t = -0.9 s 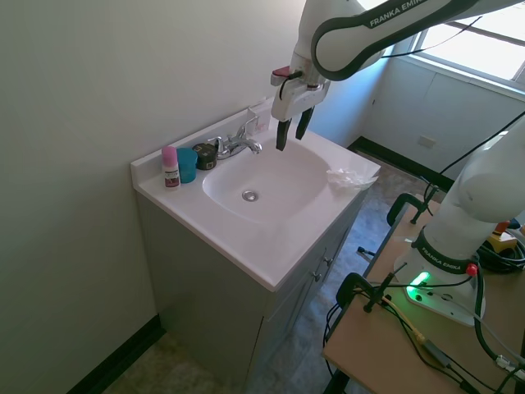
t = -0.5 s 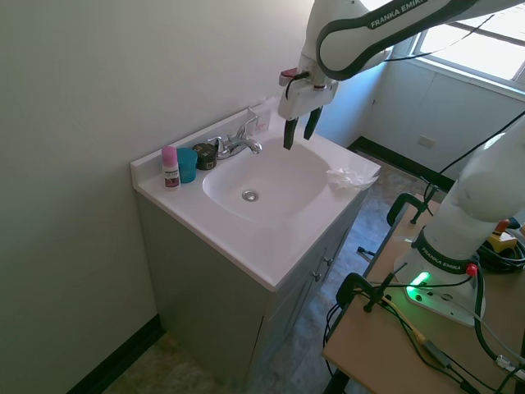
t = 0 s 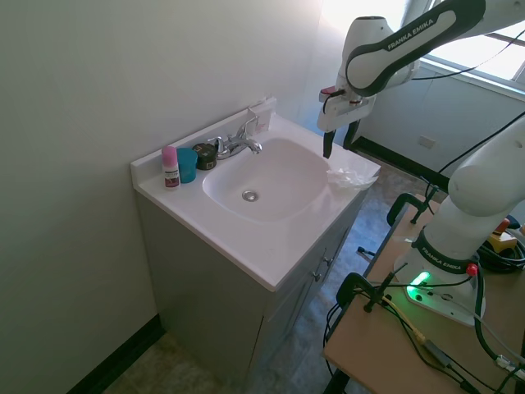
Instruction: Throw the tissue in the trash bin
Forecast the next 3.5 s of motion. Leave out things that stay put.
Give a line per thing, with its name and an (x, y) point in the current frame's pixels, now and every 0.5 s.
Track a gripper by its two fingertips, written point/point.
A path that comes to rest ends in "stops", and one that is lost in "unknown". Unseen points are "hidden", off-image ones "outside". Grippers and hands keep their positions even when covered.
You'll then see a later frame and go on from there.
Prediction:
crumpled white tissue: (351, 178) (351, 178) (352, 176) (352, 174) (349, 160) (346, 112) (339, 100) (328, 124)
robot gripper with black fingers: (326, 158)/(346, 149) (333, 178)/(350, 168) (332, 181)/(347, 171) (333, 180)/(344, 172) (334, 162)/(341, 157) (333, 105)/(338, 102) (334, 93)/(338, 93) (321, 118)/(325, 119)

